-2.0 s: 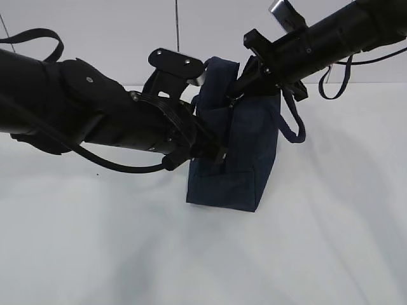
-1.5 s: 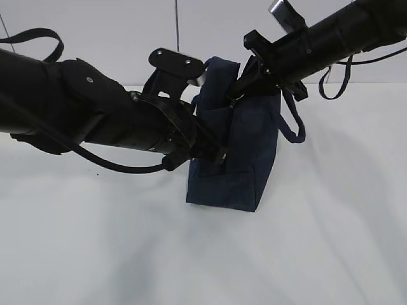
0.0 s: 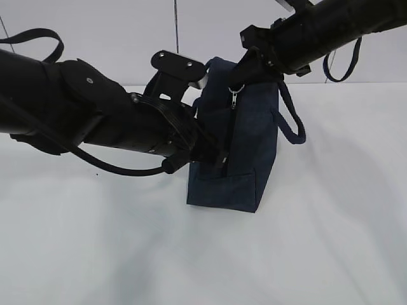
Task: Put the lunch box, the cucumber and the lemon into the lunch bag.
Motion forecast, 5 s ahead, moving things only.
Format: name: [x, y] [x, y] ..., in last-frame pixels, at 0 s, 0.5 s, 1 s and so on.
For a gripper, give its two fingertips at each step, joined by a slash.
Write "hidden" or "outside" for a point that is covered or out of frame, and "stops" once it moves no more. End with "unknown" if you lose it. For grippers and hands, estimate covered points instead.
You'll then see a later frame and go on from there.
robot's left gripper: [229, 147]/[229, 147] [229, 147]/[229, 147] [224, 145]/[244, 154] [205, 124]/[229, 121] [205, 119]/[224, 105] [213, 114]/[232, 100] [215, 113]/[229, 103] [221, 119]/[226, 116] [223, 117]/[223, 117] [223, 117]/[223, 116] [223, 121]/[223, 120]
robot's right gripper: [228, 82]/[228, 82] [225, 91]/[225, 91] [224, 84]/[224, 85] [225, 84]/[225, 84] [224, 83]/[224, 83] [222, 83]/[223, 83] [222, 83]/[222, 83] [222, 83]/[222, 83] [223, 78]/[223, 78] [230, 76]/[230, 76] [236, 81]/[237, 81]

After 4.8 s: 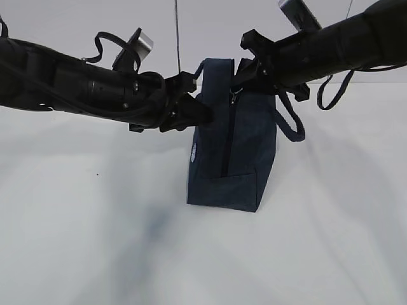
navy lunch bag: [233, 135] [234, 136] [235, 136] [235, 137] [235, 137] [235, 138] [233, 138] [214, 126] [197, 105] [193, 100] [194, 100]
robot's left gripper: [223, 120]/[223, 120] [225, 121]/[225, 121] [226, 123]/[226, 122] [226, 125]/[227, 125] [225, 128]/[226, 128] [225, 129]/[226, 129] [218, 127]/[218, 126] [182, 112]/[182, 112] [161, 68]/[161, 67] [165, 65]/[165, 65] [168, 66]/[168, 66]
robot's right gripper: [231, 85]/[231, 85] [243, 66]/[243, 66] [236, 52]/[237, 53] [233, 47]/[233, 47] [231, 52]/[231, 52] [236, 71]/[236, 71] [236, 76]/[236, 76] [250, 76]/[250, 76] [249, 75]/[249, 75] [248, 74]/[249, 75] [259, 81]/[259, 81]

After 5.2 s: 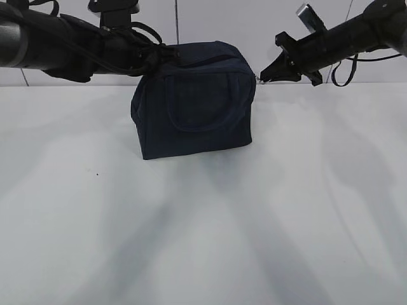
navy lunch bag: [195, 100] [196, 100] [199, 100] [200, 100] [200, 100] [198, 98] [199, 98] [203, 100] [207, 101] stops
robot's left gripper: [169, 66]/[169, 66] [171, 66]/[171, 66] [176, 68]/[176, 68] [176, 68]/[176, 68] [176, 68]/[176, 68] [170, 62]/[170, 62] [167, 60]/[167, 60] [173, 66]/[174, 66] [174, 79]/[189, 80] [164, 83]/[176, 93] [140, 79]/[149, 92]
robot's right gripper: [262, 79]/[263, 79] [261, 71]/[261, 71] [262, 70]/[262, 70] [258, 94]/[258, 94] [258, 100]/[258, 100] [254, 101]/[254, 101] [255, 97]/[260, 102] [260, 65]/[269, 72] [264, 63]/[273, 69] [265, 66]/[274, 69] [269, 68]/[278, 69]

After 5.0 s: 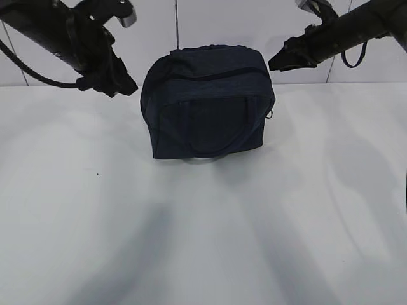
robot's left gripper: [140, 79]/[149, 92] [118, 46]/[131, 57] [102, 26]/[119, 34] [61, 35]/[79, 40] [47, 67]/[67, 70] [29, 84]/[49, 89] outside/[13, 105] outside outside outside outside
robot's right gripper: [269, 68]/[278, 69] [310, 20]/[322, 19] outside outside [388, 16]/[406, 16] outside outside outside outside outside outside

